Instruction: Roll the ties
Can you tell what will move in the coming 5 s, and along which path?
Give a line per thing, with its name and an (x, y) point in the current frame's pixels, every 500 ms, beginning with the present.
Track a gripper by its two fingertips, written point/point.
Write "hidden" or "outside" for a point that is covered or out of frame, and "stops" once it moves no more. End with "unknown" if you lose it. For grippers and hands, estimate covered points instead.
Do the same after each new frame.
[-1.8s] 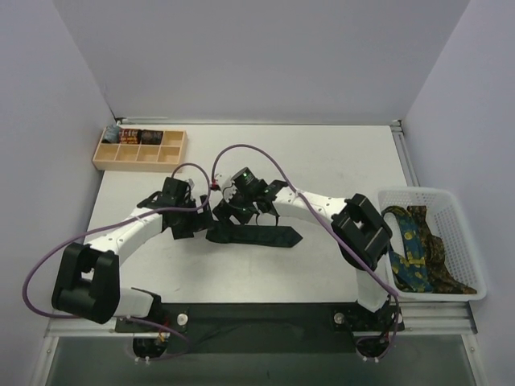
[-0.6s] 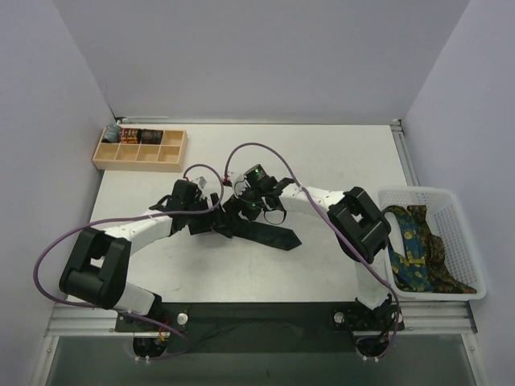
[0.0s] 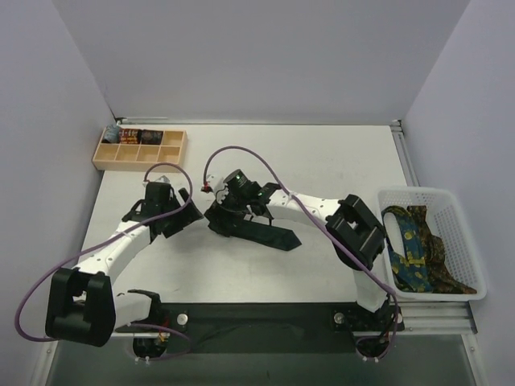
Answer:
dark green tie: (253, 232) (253, 232) (252, 237) (252, 240) (252, 240) (252, 240) (252, 242) (252, 241) (252, 241) (246, 238) (236, 233)
robot's left gripper: (182, 228)/(202, 215) (171, 237)/(191, 223) (176, 239)/(196, 226) (189, 246)/(207, 233) (198, 246)/(217, 235) (200, 248)/(220, 239) (202, 246)/(221, 236) (206, 239)/(225, 230) (212, 237)/(227, 232) (204, 235)/(211, 232) (196, 238)/(204, 234)
robot's right gripper: (217, 231)/(229, 212) (216, 234)/(227, 215) (216, 240)/(219, 231) (214, 242)/(221, 223) (234, 233)/(245, 230) (222, 231)/(229, 231) (230, 239)/(234, 240) (231, 240)/(235, 240) (231, 239)/(235, 240) (243, 235)/(247, 235) (260, 238)/(263, 238)

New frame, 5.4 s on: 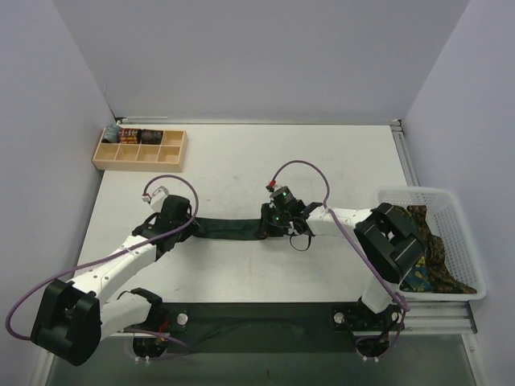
dark green tie: (231, 229) (237, 230) (243, 232) (254, 236) (261, 239) (267, 241) (264, 239) stops
robot's left gripper: (190, 229)/(196, 223) (193, 223)/(200, 220) (199, 220)/(207, 219) (211, 221)/(224, 226) (223, 222)/(239, 232) (236, 221)/(256, 233) (241, 212)/(265, 221) (173, 215)/(199, 211) (159, 227)/(186, 220) stops
robot's right gripper: (258, 236)/(261, 236) (256, 238)/(258, 238) (264, 239)/(274, 239) (294, 232)/(306, 232) (309, 225)/(321, 226) (312, 221)/(325, 221) (311, 213)/(325, 212) (261, 210)/(275, 204) (241, 227)/(254, 219) (246, 233)/(259, 225) (224, 226)/(244, 209)

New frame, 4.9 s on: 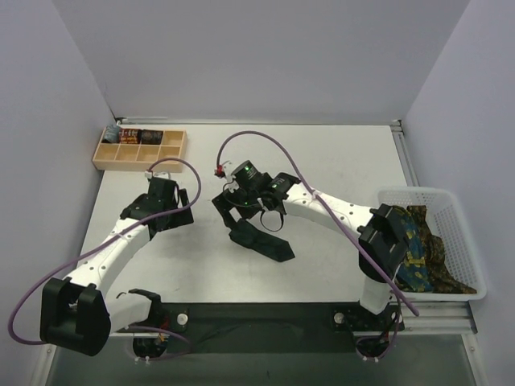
robot's left gripper: (161, 224)/(188, 218) (161, 224)/(188, 218) (162, 224)/(188, 218) (167, 233)/(193, 225) (191, 238)/(213, 229) (207, 241)/(229, 234) (213, 241)/(236, 236) (222, 241)/(243, 234) (221, 247)/(240, 237) (224, 246)/(242, 237) (224, 242)/(243, 236)
robot's right gripper: (226, 225)/(246, 208) (234, 245)/(252, 226) (237, 243)/(247, 230) (229, 253)/(236, 234) (240, 229)/(253, 220) (243, 232)/(253, 232) (248, 237)/(254, 238) (246, 237)/(251, 238) (246, 234)/(254, 235) (246, 246)/(251, 246) (246, 246)/(250, 246)

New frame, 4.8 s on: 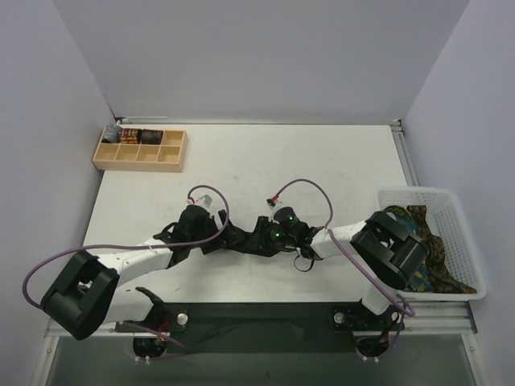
dark green tie: (252, 242) (252, 242) (252, 242) (249, 240) (233, 237) (223, 238) (220, 238) (228, 237) (239, 233) stops
robot's left gripper: (224, 245)/(243, 237) (223, 239)/(243, 235) (228, 238)/(246, 235) (231, 240)/(240, 239) (215, 238)/(224, 236) (190, 238)/(201, 237) (197, 234)/(206, 237) (207, 229)/(223, 238) (223, 226)/(244, 234) (211, 209)/(237, 207) (204, 227)/(227, 219)
robot's right gripper: (246, 246)/(249, 246) (246, 245)/(250, 246) (246, 245)/(250, 246) (246, 245)/(250, 245) (261, 236)/(268, 236) (289, 250)/(296, 249) (298, 262)/(306, 260) (300, 262)/(308, 261) (298, 254)/(307, 252) (271, 237)/(280, 235) (242, 229)/(255, 225)

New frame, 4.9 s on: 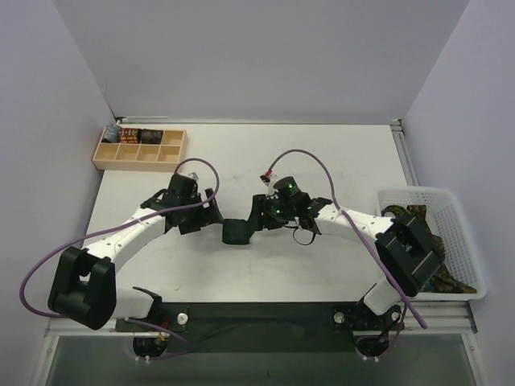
robot's left gripper: (200, 229)/(224, 221) (179, 225)/(199, 211) (164, 234)/(188, 222) (163, 235)/(187, 222) (183, 230)/(205, 220) (203, 234)/(219, 226) (211, 217)/(222, 212) (230, 218)/(240, 215) (235, 213)/(251, 209) (219, 202)/(239, 198) (202, 212)/(219, 209)
robot's right gripper: (246, 228)/(255, 227) (237, 222)/(249, 200) (236, 241)/(235, 216) (240, 248)/(237, 224) (235, 232)/(237, 206) (254, 251)/(263, 232) (244, 246)/(252, 233) (241, 240)/(248, 229) (245, 244)/(255, 226) (253, 248)/(262, 226) (255, 253)/(263, 228)

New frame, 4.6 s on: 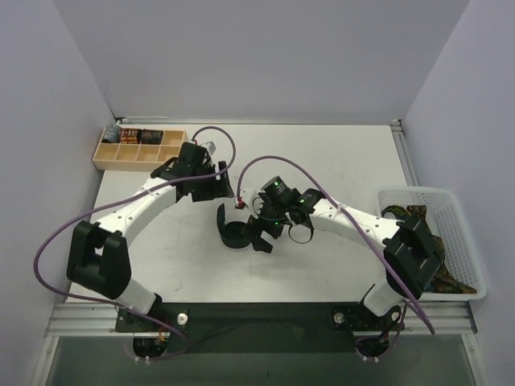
robot's left gripper: (213, 198)/(234, 194) (205, 215)/(222, 212) (227, 216)/(241, 215) (236, 215)/(248, 216) (238, 217)/(248, 218) (237, 217)/(248, 218) (238, 217)/(248, 217) (241, 221)/(249, 222) (238, 212)/(251, 213) (209, 190)/(230, 187) (199, 215)/(217, 212)
robot's right gripper: (254, 249)/(263, 226) (254, 252)/(261, 227) (254, 250)/(262, 226) (250, 238)/(259, 215) (243, 238)/(251, 216) (247, 244)/(258, 222) (239, 243)/(253, 221) (240, 235)/(254, 213) (243, 239)/(255, 217) (243, 230)/(255, 207) (246, 238)/(256, 218)

